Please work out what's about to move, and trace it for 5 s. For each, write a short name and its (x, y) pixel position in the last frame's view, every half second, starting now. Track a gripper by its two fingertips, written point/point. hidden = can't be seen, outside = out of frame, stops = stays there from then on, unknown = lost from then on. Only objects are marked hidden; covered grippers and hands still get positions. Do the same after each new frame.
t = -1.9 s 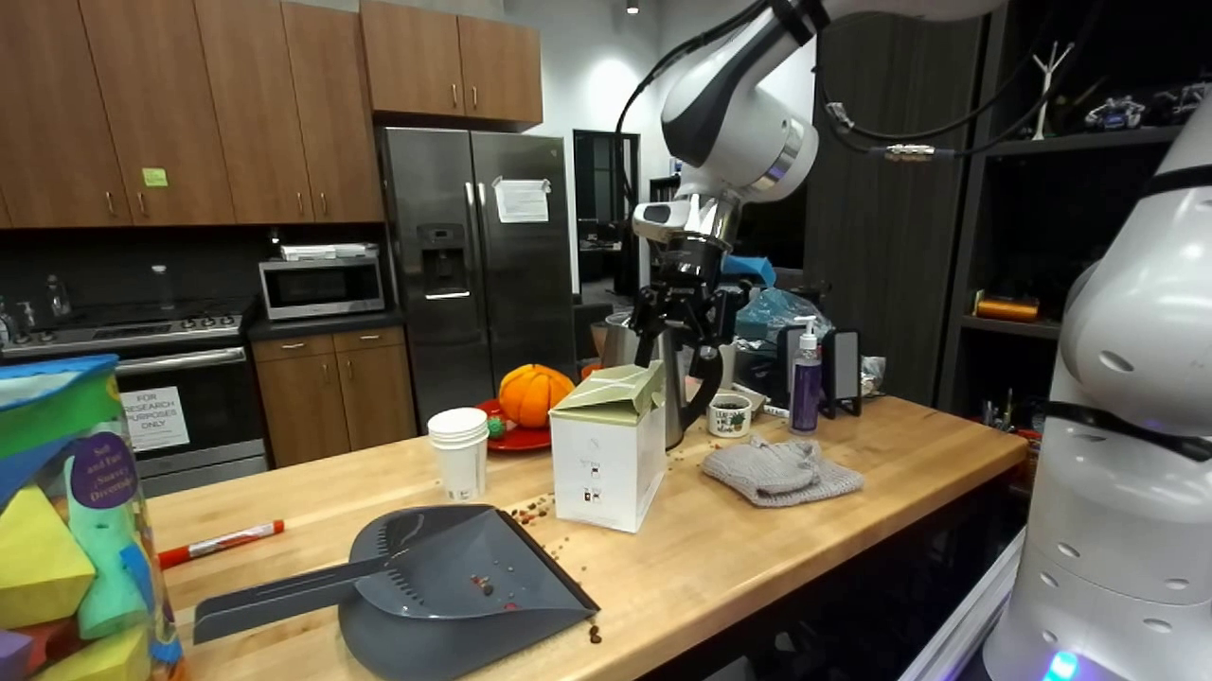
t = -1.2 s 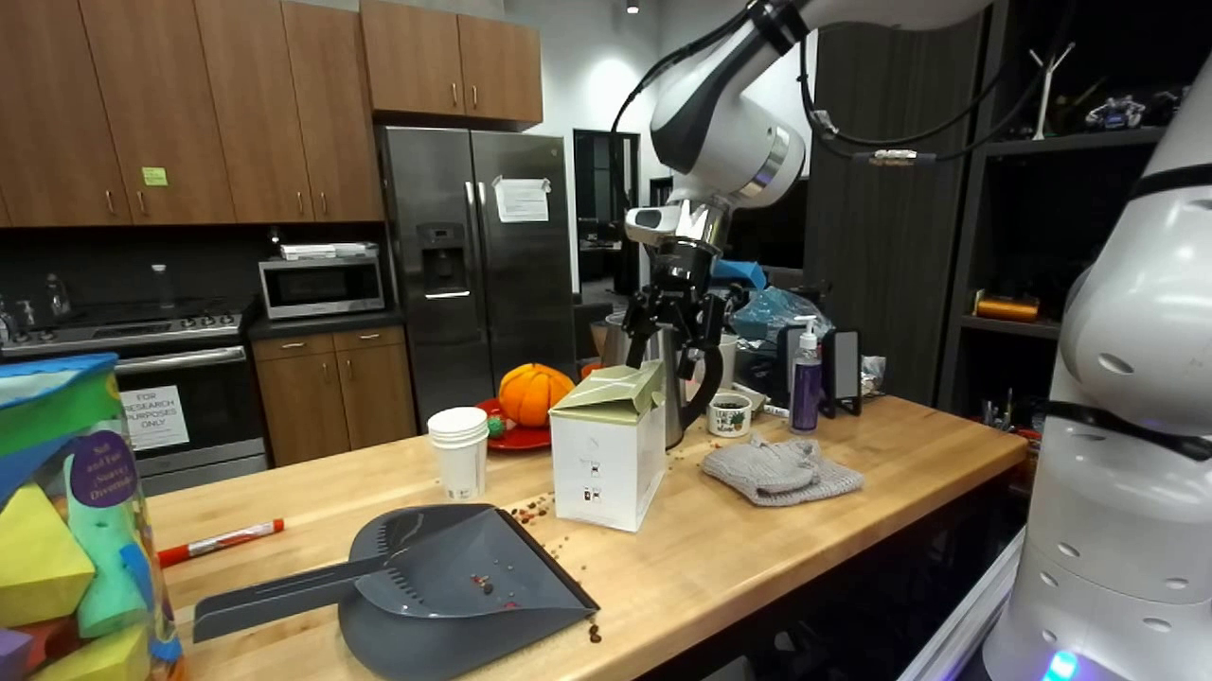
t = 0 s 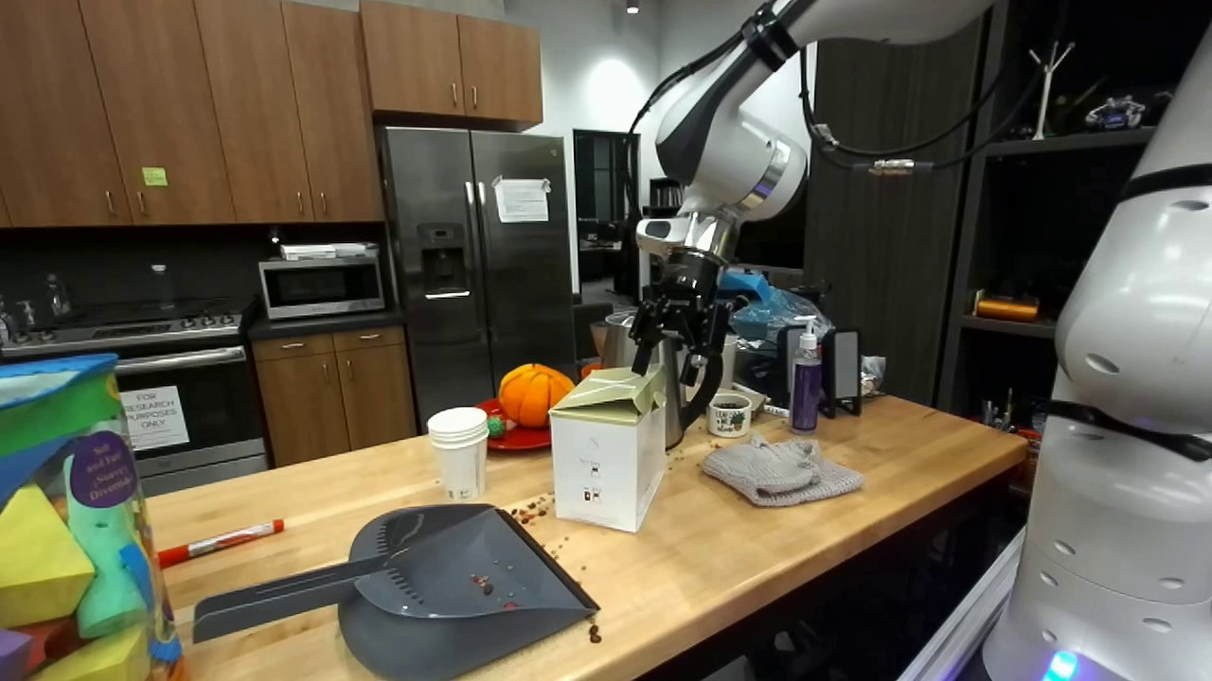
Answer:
gripper: (639, 376)/(684, 387) (638, 375)/(683, 386) (631, 372)/(676, 385) (643, 369)/(695, 374) (625, 366)/(668, 381) (606, 363)/(634, 396) (608, 357)/(633, 395) (617, 324)/(638, 366) (619, 349)/(644, 391) (625, 362)/(651, 405) (628, 365)/(654, 409)

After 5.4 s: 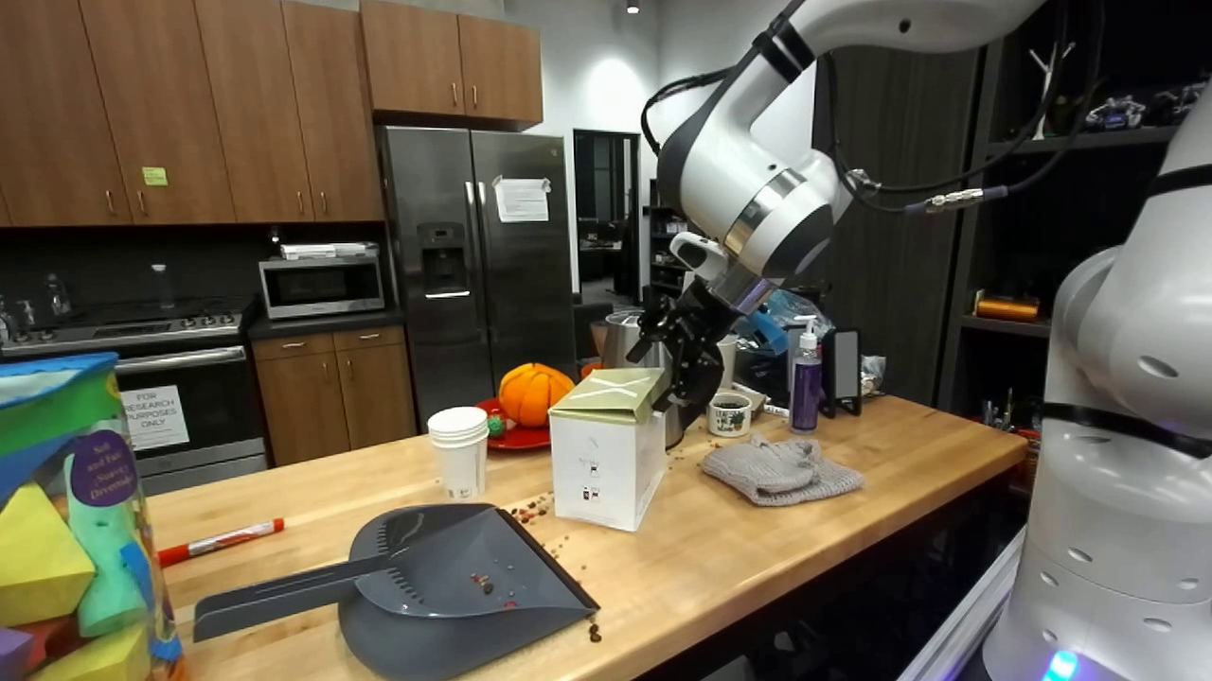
gripper: (630, 365)/(655, 410) (624, 338)/(647, 385) (620, 322)/(641, 370) (614, 353)/(641, 401) (612, 366)/(641, 415) (613, 373)/(643, 421) (617, 389)/(648, 436) (620, 387)/(652, 435) (611, 399)/(653, 444) (601, 399)/(648, 443) (595, 390)/(643, 434)

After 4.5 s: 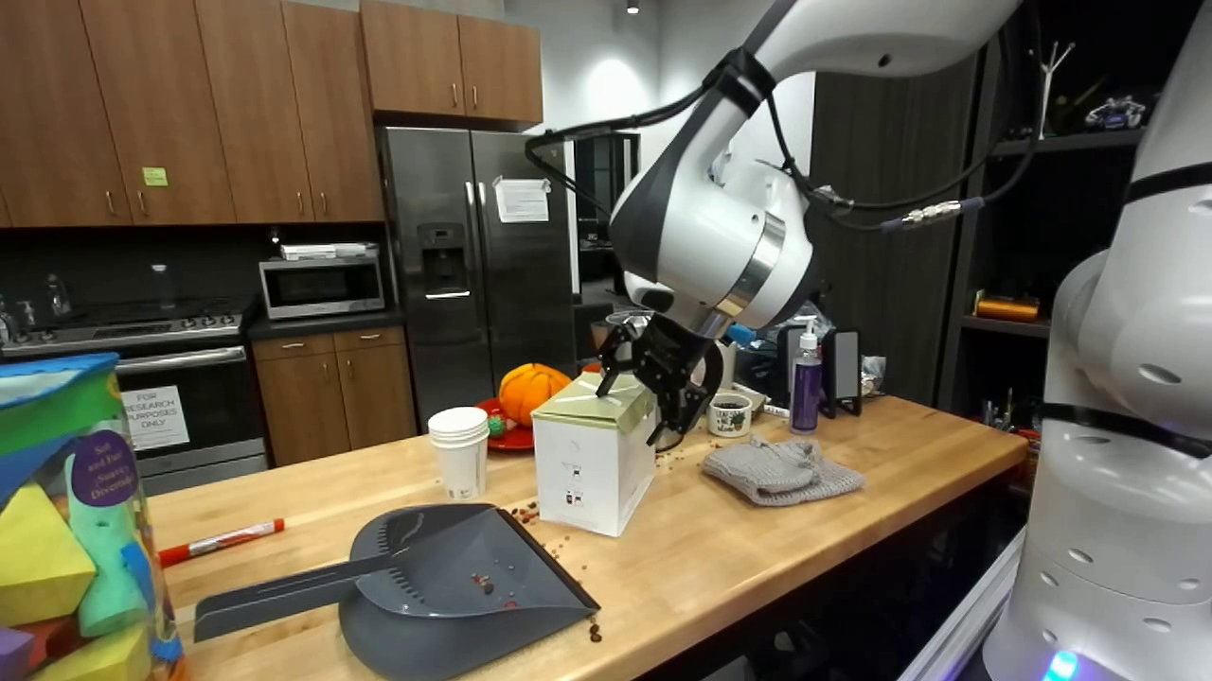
gripper: (601, 398)/(648, 442) (595, 389)/(643, 434) (596, 368)/(641, 414) (594, 346)/(637, 393) (588, 334)/(632, 383) (589, 340)/(633, 389) (588, 347)/(633, 395) (588, 348)/(633, 396) (585, 372)/(633, 417) stops

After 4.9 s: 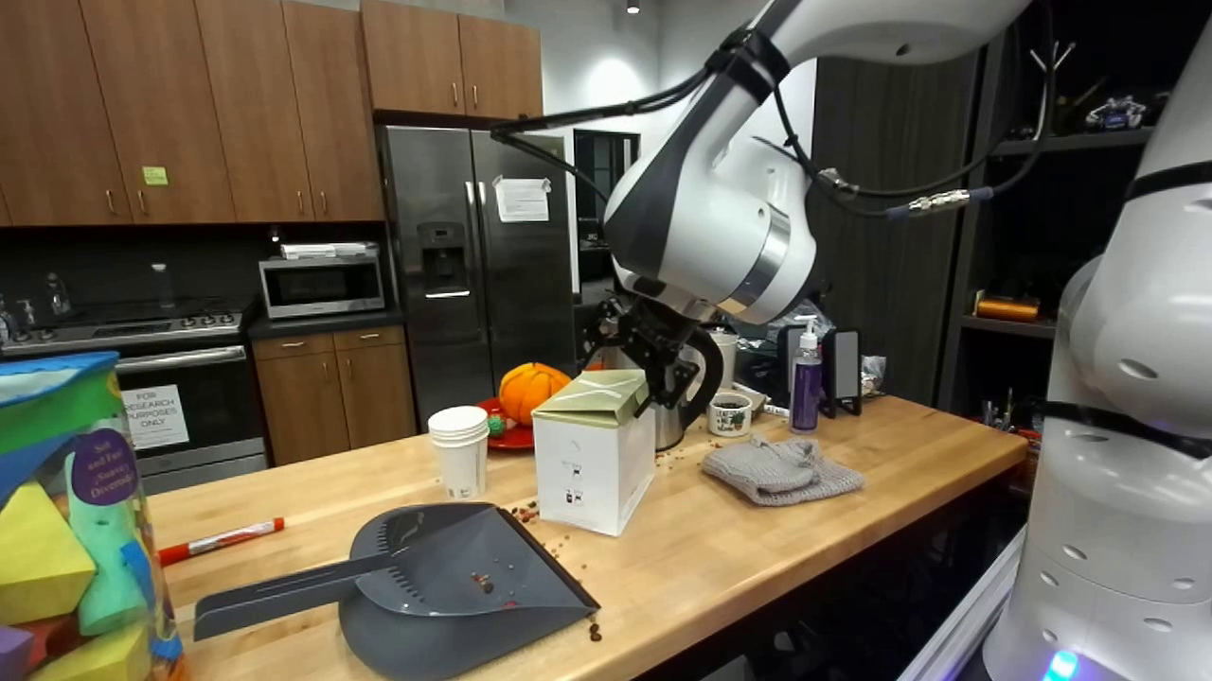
gripper: (586, 371)/(635, 414) (581, 357)/(630, 401) (578, 349)/(626, 394) (578, 349)/(626, 394) (577, 354)/(626, 399) (575, 361)/(625, 406) (576, 367)/(627, 411) (585, 399)/(638, 439) stops

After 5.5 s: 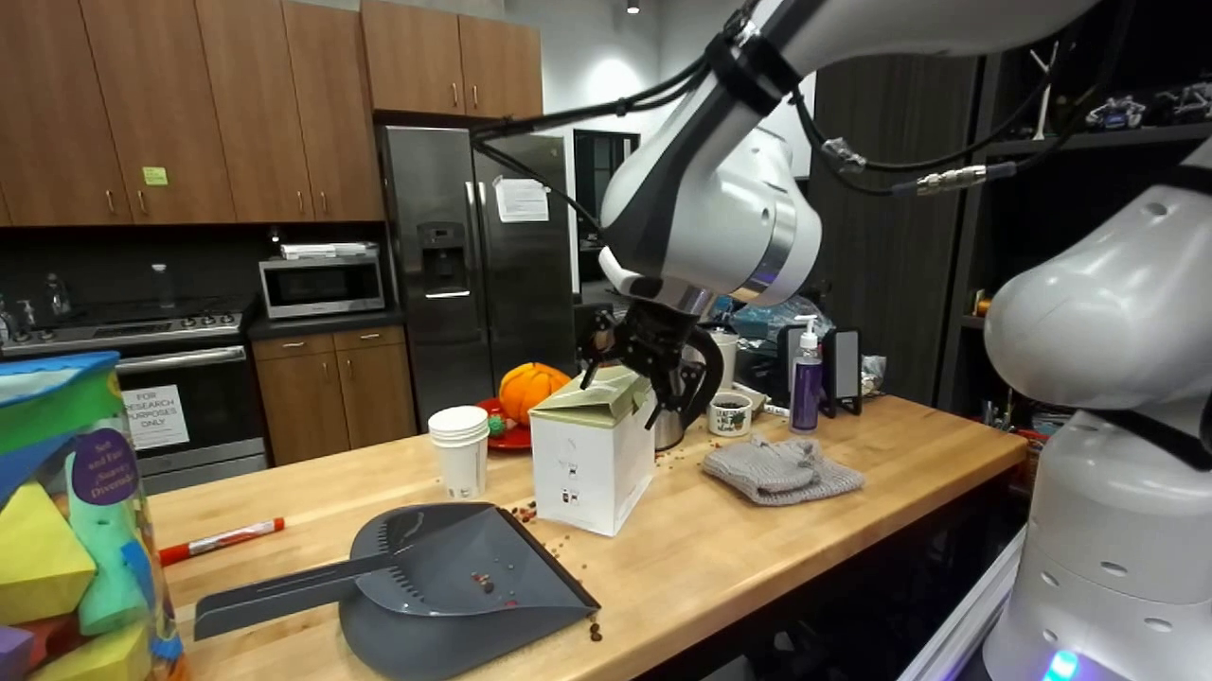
gripper: (586, 391)/(645, 427) (593, 347)/(655, 381) (593, 353)/(656, 387) (609, 373)/(679, 397) (625, 379)/(698, 394) (612, 379)/(684, 395) (589, 359)/(656, 380) (580, 351)/(641, 378) (578, 344)/(634, 373) stops

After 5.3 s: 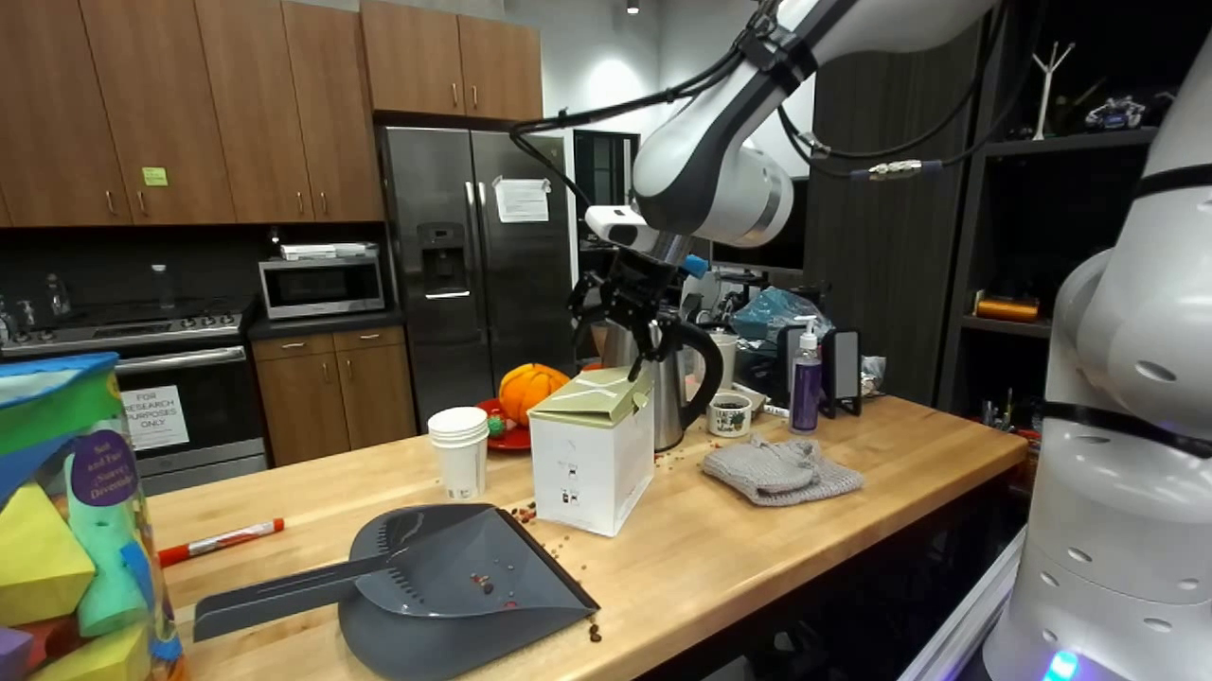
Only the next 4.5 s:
gripper: (577, 348)/(628, 379) (576, 347)/(626, 380) (576, 350)/(625, 385) (580, 361)/(628, 395) (580, 360)/(628, 395) (584, 363)/(636, 397) (588, 347)/(645, 379) (619, 369)/(687, 388) (641, 383)/(713, 391) (632, 380)/(703, 389)

